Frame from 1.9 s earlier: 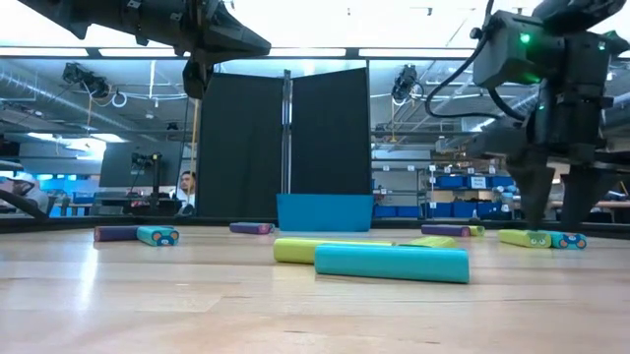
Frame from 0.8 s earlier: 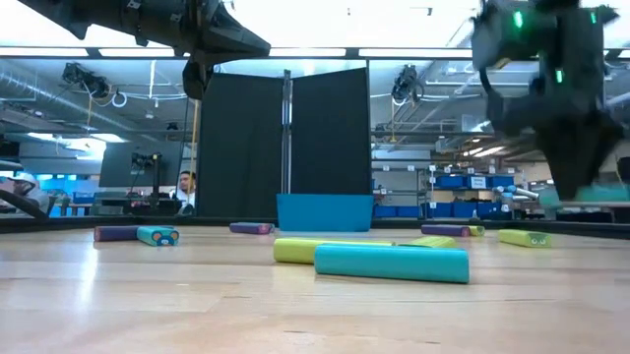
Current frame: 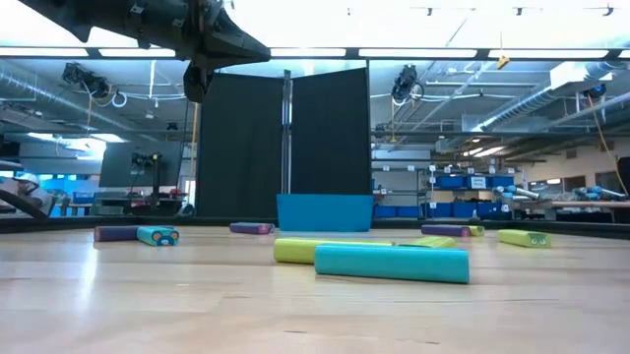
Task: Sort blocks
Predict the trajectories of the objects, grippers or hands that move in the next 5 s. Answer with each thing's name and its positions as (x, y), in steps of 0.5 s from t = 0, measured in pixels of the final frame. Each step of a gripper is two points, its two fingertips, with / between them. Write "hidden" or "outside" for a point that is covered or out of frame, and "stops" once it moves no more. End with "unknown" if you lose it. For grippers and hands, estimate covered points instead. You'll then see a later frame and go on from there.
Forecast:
robot's left gripper: (271, 56)/(271, 56) (273, 59)/(273, 58) (278, 46)/(278, 45) (275, 54)/(275, 53) (271, 49)/(271, 48) (267, 43)/(267, 42) (241, 78)/(241, 77) (235, 64)/(235, 62) (279, 98)/(274, 88) (335, 168)/(325, 144) (323, 219)/(308, 213)
robot's right gripper: outside outside outside outside outside outside (561, 90)/(560, 91) (489, 94)/(488, 95) (519, 101)/(519, 102) stops

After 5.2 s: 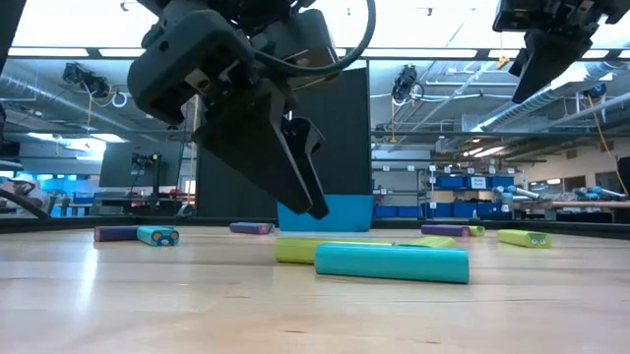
yellow-green block: (333, 253) (333, 253) (332, 253) (303, 180) (280, 122) hidden hidden hidden hidden hidden hidden
robot's left gripper: (322, 218)/(303, 214) (337, 232)/(322, 234) (329, 261)/(313, 269) (311, 252)/(306, 251) (246, 104)/(246, 89) outside outside outside outside outside (177, 28)/(177, 27)
robot's right gripper: (516, 101)/(516, 102) (520, 103)/(520, 104) (520, 104)/(520, 104) (520, 104)/(519, 104) (500, 93)/(500, 93) (475, 92)/(475, 92) (456, 99)/(456, 100) (456, 100)/(456, 101) (456, 101)/(456, 101) (447, 96)/(447, 96) (438, 132)/(440, 135)

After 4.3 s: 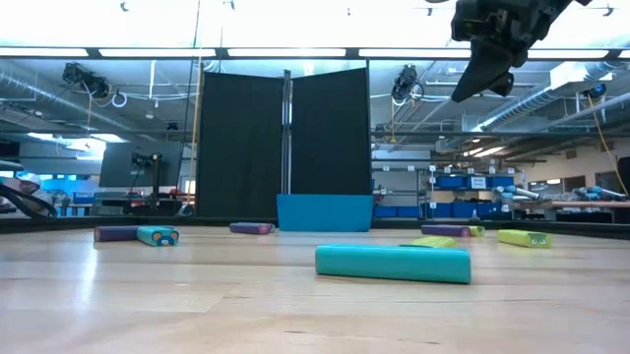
purple block: (445, 230) (445, 230) (445, 230) (445, 230) (445, 230) (445, 230) (444, 230) (444, 230) (443, 230) (442, 230) (389, 182)
robot's left gripper: outside (74, 11)/outside (291, 32)/(291, 32) (280, 55)/(280, 55) (308, 81)/(308, 81) (280, 82)/(280, 82) (275, 85)/(275, 85) stops
robot's right gripper: (453, 99)/(454, 100) (444, 110)/(445, 112) (425, 150)/(428, 154) (409, 139)/(409, 140) (413, 142)/(414, 143) (408, 165)/(410, 167) (433, 219)/(446, 221) (432, 216)/(446, 217) (432, 226)/(445, 227) (431, 233)/(443, 235) (384, 190)/(393, 194)

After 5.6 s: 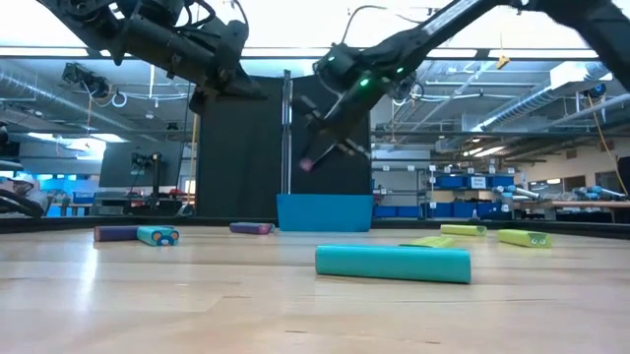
purple block: (308, 162) (320, 193) hidden hidden hidden hidden hidden hidden hidden hidden hidden
robot's left gripper: (266, 96)/(267, 96) (267, 96)/(267, 96) (268, 96)/(268, 95) (268, 95)/(268, 95) (268, 96)/(268, 95) (269, 97)/(269, 97) (265, 103)/(265, 103) (257, 117)/(257, 117) stops
robot's right gripper: (303, 157)/(311, 165) (317, 190)/(326, 195) (326, 197)/(335, 202) (330, 199)/(339, 204) (326, 193)/(340, 201) (326, 158)/(326, 158) (322, 137)/(322, 137) (384, 102)/(384, 102) (438, 97)/(438, 97) (497, 124)/(498, 125) (505, 185)/(528, 189)

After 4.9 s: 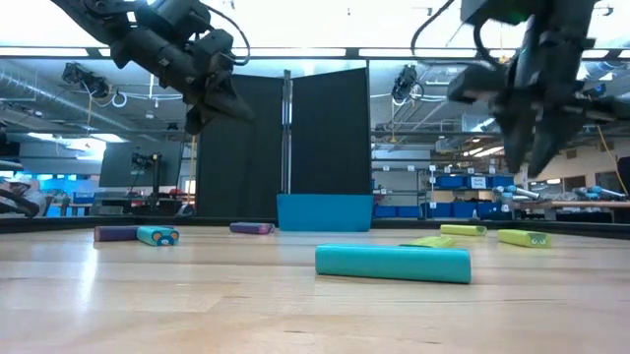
yellow-green block: (524, 238) (517, 237) (511, 236) (440, 158) (327, 28) (325, 16) (324, 13) (324, 10) (327, 9) (294, 8) (229, 5)
robot's left gripper: (254, 120)/(254, 119) (252, 122)/(252, 120) (251, 122)/(251, 121) (268, 70)/(268, 69) (292, 33)/(291, 22) (318, 34)/(315, 4) (332, 28)/outside (331, 18)/outside (332, 13)/outside (327, 12)/outside (246, 7)/outside
robot's right gripper: (511, 174)/(530, 177) (489, 223)/(522, 224) (489, 240)/(513, 240) (393, 165)/(405, 172) (326, 15)/(330, 29) (324, 1)/(326, 16) outside/(326, 10) outside/(325, 7) outside/(325, 8) outside/(361, 2) (370, 25)/(371, 27)

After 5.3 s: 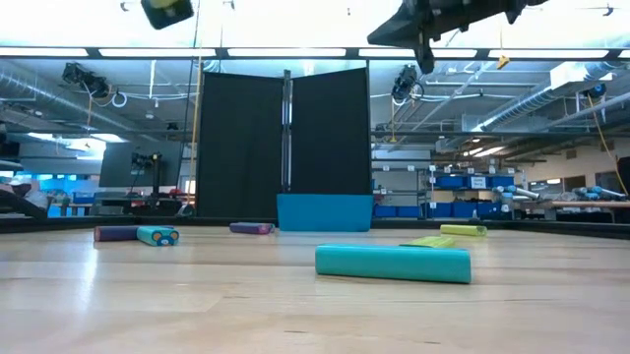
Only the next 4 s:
robot's left gripper: (181, 1)/outside outside outside outside outside outside outside outside (87, 77)/(87, 75)
robot's right gripper: (368, 39)/(369, 40) (371, 45)/(371, 45) (373, 50)/(373, 50) stops

